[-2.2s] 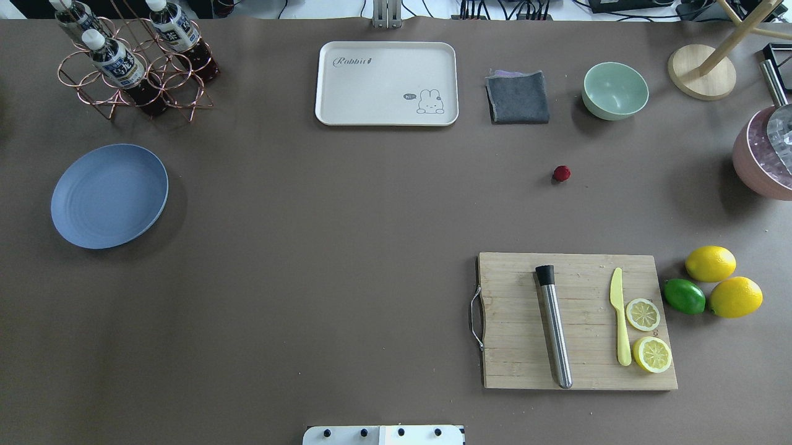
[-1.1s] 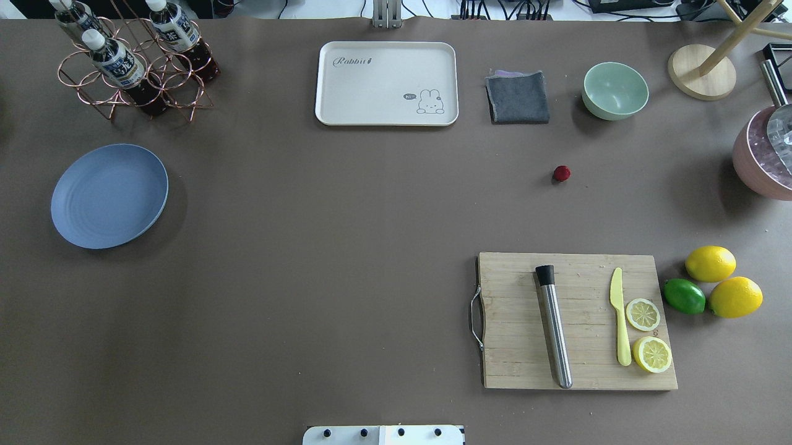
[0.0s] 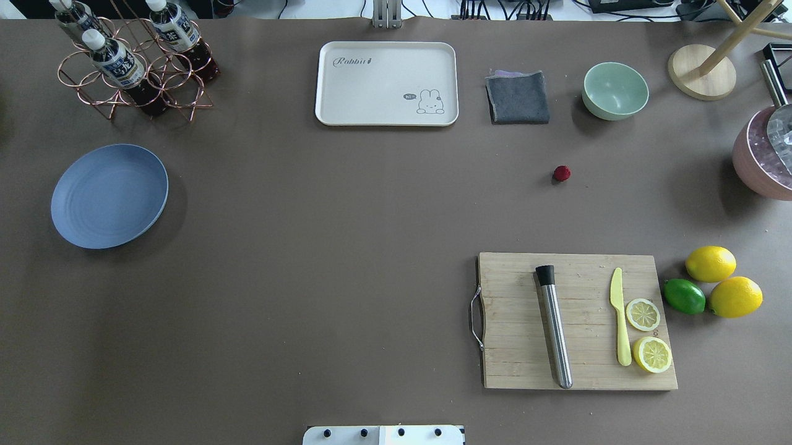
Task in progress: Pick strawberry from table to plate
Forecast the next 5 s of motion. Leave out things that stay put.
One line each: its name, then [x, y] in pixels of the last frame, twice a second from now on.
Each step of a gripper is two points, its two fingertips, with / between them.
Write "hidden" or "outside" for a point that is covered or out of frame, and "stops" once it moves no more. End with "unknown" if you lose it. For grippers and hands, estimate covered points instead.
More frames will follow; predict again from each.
blue plate: [109, 195] [109, 195] [109, 195] [109, 195] [109, 195] [109, 195] [109, 195] [109, 196] [114, 196] [136, 188] [209, 182]
robot's left gripper: outside outside outside [15, 152]/[51, 155] [37, 173]/[59, 174] [42, 180]/[62, 182] [50, 185]/[65, 186] [52, 188]/[65, 189] [61, 191]/[64, 191] [80, 185]/[81, 185] [129, 174]/[130, 173]

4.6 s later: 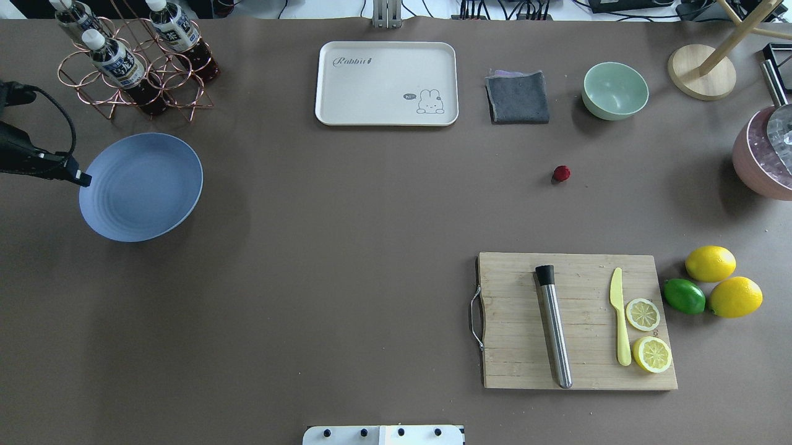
blue plate: [141, 187] [227, 180] [310, 189] [390, 207] [401, 223] [394, 214] [390, 208] stops
robot's left gripper: [86, 182]/[87, 182] [153, 177]/[154, 176] [276, 193]/[277, 193] [340, 221]/[342, 220] [343, 224]/[344, 224] [332, 210]/[333, 210] [323, 206]/[340, 205] [271, 164]/[314, 156] [218, 136]/[260, 128] [203, 132]/[245, 122] [203, 135]/[245, 126]
robot's right gripper: outside outside outside outside outside outside outside [773, 128]/outside [581, 162]/[626, 170] [534, 176]/[575, 179] [536, 163]/[577, 164]

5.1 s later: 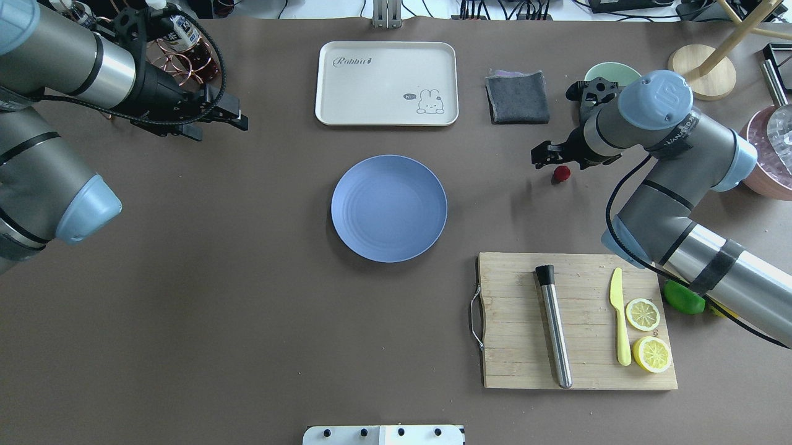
red strawberry: [562, 173] [562, 173] [557, 170] [519, 169] [445, 187] [398, 207] hidden hidden hidden [384, 203] [384, 203]
robot's left gripper: [203, 135]/[245, 126] [204, 136]/[246, 127] [204, 136]/[246, 127] [204, 138]/[246, 129] [204, 148]/[246, 140] [90, 114]/[136, 111] outside outside outside outside outside
robot's right gripper: [537, 165]/[577, 165] [539, 169]/[574, 169] [546, 169]/[561, 169] [509, 161]/[525, 161] [411, 189]/[428, 190] [380, 210]/[397, 212] [377, 213]/[394, 215] [373, 200]/[389, 202] [375, 199]/[392, 200] [364, 194]/[405, 198] [391, 148]/[437, 152]

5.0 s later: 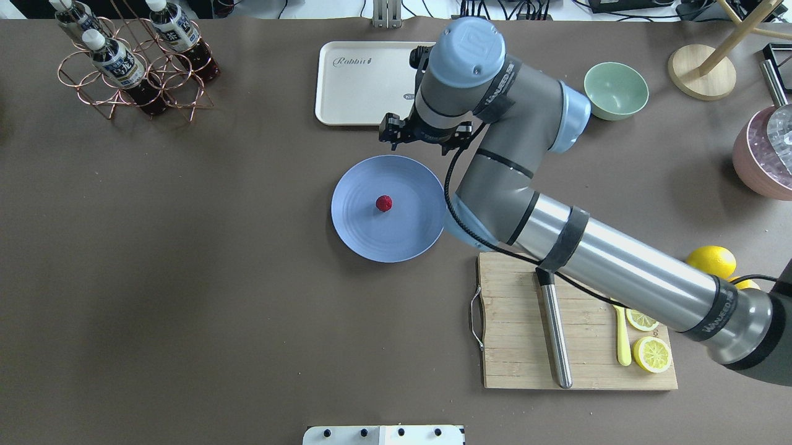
robot's right gripper: [393, 146]/[440, 150] [536, 100]/[585, 97] [722, 98]/[770, 91] outside outside outside outside stops

